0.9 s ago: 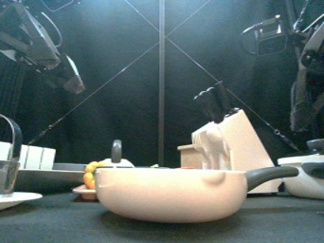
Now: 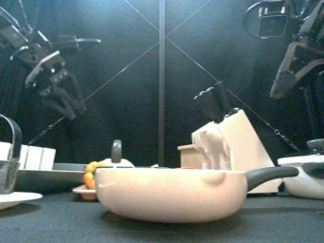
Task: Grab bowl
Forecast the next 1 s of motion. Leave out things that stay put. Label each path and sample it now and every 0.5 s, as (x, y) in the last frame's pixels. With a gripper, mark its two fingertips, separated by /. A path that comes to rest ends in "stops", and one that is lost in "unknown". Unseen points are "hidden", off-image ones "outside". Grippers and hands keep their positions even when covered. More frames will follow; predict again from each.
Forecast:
left gripper: (72, 118)/(83, 113) (58, 143)/(72, 141) (45, 163)/(63, 162)
right gripper: (272, 96)/(276, 97) (275, 101)/(280, 102) (278, 108)/(283, 109)

